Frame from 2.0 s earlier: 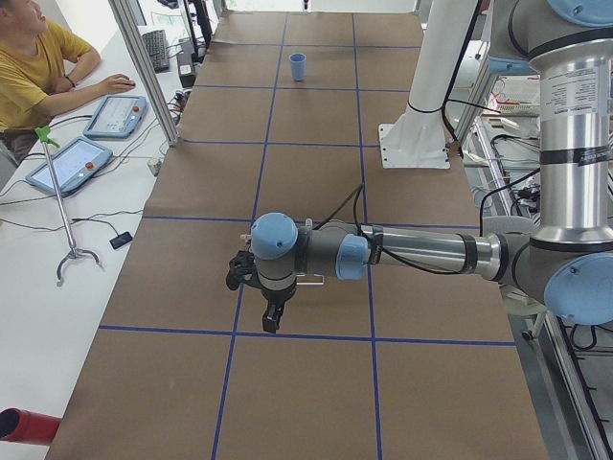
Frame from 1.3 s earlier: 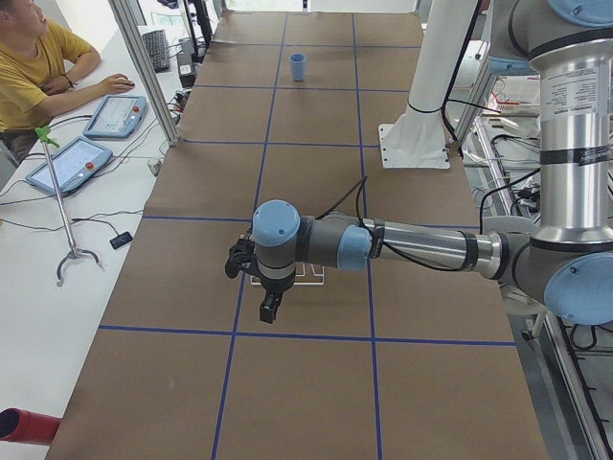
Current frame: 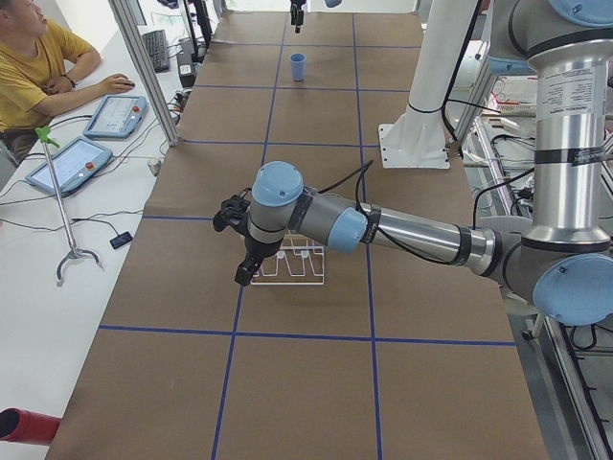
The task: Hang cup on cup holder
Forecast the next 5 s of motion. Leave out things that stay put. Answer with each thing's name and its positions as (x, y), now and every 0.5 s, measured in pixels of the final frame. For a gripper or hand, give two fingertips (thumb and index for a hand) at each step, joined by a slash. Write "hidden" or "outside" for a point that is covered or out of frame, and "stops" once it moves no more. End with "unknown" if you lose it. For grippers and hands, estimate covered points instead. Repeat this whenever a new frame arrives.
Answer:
light blue cup: (298, 67) (298, 67) (298, 67) (298, 67) (299, 66) (294, 57) (289, 48) (288, 40) (300, 36) (312, 33) (327, 32)
robot's left gripper: (245, 281)/(265, 254) (245, 281)/(265, 254) (245, 282)/(265, 255) (245, 282)/(265, 255) (245, 281)/(265, 254) (239, 266)/(261, 241) (231, 222)/(252, 196) (246, 172)/(262, 144) (266, 139)/(277, 110) (287, 105)/(297, 75) (309, 79)/(312, 49)
robot's right gripper: (294, 34)/(290, 27) (294, 48)/(290, 41) (296, 57)/(290, 50) (296, 61)/(294, 58) (293, 59)/(293, 59) (285, 51)/(285, 51) (280, 47)/(279, 46) (284, 37)/(284, 37) (295, 33)/(295, 33) (309, 38)/(309, 38) (322, 39)/(322, 40)

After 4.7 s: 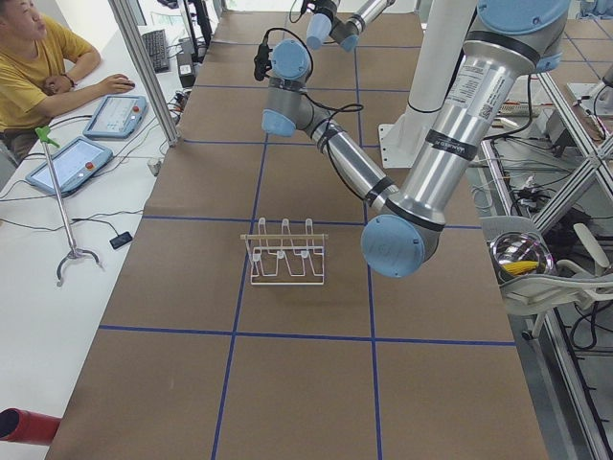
light blue cup: (317, 32) (333, 32) (341, 34) (344, 37) (347, 40) (347, 42) (347, 43) (347, 43) (345, 45) (340, 48) (331, 52)
robot's left gripper: (295, 94)/(301, 64) (318, 72)/(321, 42) (334, 66)/(335, 37) (338, 67)/(339, 38) (340, 67)/(341, 38) (341, 67)/(342, 40) (343, 62)/(344, 41) (343, 62)/(345, 40) (343, 63)/(344, 42) (341, 64)/(342, 43) (329, 69)/(331, 47)
robot's right gripper: (314, 38)/(314, 39) (326, 41)/(325, 42) (337, 49)/(337, 50) (339, 51)/(338, 52) (339, 55)/(339, 57) (338, 57)/(338, 59) (337, 57)/(336, 59) (341, 49)/(334, 64) (340, 42)/(330, 63) (313, 47)/(307, 62) (284, 42)/(283, 48)

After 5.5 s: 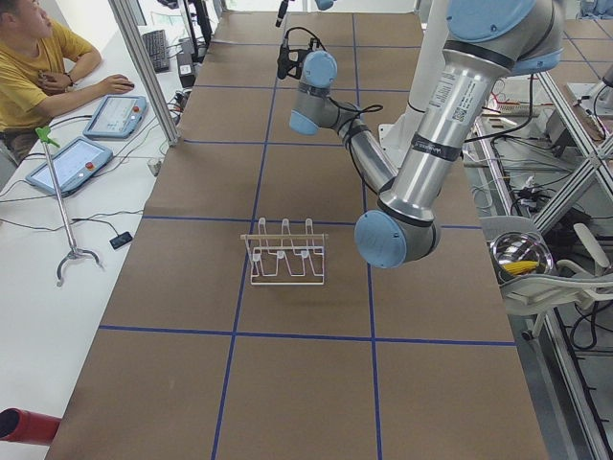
light blue cup: hidden hidden (283, 126) (278, 150) (271, 182) (265, 191) (259, 200) (252, 205) (253, 210) (255, 213) (258, 216)
robot's left gripper: (307, 77)/(310, 54) (292, 89)/(297, 68) (283, 122)/(290, 103) (276, 159)/(286, 142) (269, 187)/(278, 170) (263, 198)/(271, 181) (256, 205)/(264, 188) (249, 211)/(256, 194) (250, 214)/(257, 197) (253, 219)/(260, 202) (258, 220)/(265, 203)
robot's right gripper: (275, 29)/(275, 26) (280, 22)/(279, 13) (288, 18)/(285, 9) (294, 19)/(292, 9) stops

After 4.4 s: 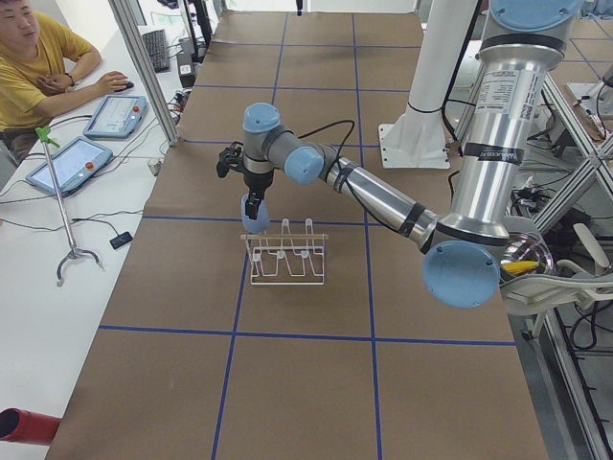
light blue cup: (255, 213) (258, 215) (260, 218) (258, 226) (259, 231) (261, 232) (262, 233) (262, 233) (262, 233) (262, 233) hidden
human hand (person's right) on the left: (118, 76)/(128, 79) (116, 75)/(127, 77) (115, 75)/(125, 76) (106, 68)/(116, 70) (80, 53)/(87, 54) (39, 40)/(41, 34) (21, 36)/(21, 24) (17, 38)/(16, 23) (10, 42)/(9, 31) (3, 46)/(2, 39) (13, 57)/(14, 53)
human hand (person's left) on the right: (41, 76)/(39, 85) (42, 76)/(39, 85) (42, 76)/(39, 84) (42, 76)/(39, 84) (44, 77)/(42, 86) (52, 82)/(55, 94) (55, 83)/(60, 97) (54, 83)/(59, 96) (51, 81)/(53, 92) (47, 78)/(46, 89) (48, 78)/(46, 88)
robot's left gripper: (253, 218)/(260, 201) (258, 220)/(264, 203) (259, 222)/(265, 206) (256, 233)/(262, 217) (255, 235)/(262, 219) (253, 227)/(262, 206) (244, 215)/(256, 195) (224, 240)/(241, 218) (220, 305)/(239, 277) (243, 340)/(256, 308) (259, 332)/(271, 299)
robot's right gripper: (296, 18)/(295, 8) (296, 18)/(295, 8) (296, 18)/(295, 8) (296, 18)/(295, 9) (296, 18)/(295, 9) (296, 18)/(294, 9) (296, 18)/(294, 9) (299, 16)/(298, 7) (304, 8)/outside stops

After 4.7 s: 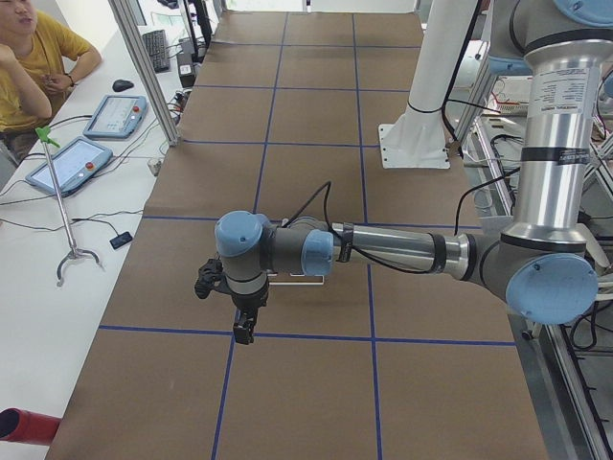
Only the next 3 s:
human hand (person's right) on the left: (1, 48)/(0, 42) (21, 63)/(22, 60) (40, 77)/(45, 78) (60, 92)/(67, 96) stops
robot's left gripper: (250, 339)/(262, 307) (261, 331)/(273, 298) (267, 334)/(278, 301) (271, 336)/(281, 303) (273, 338)/(283, 305) stops

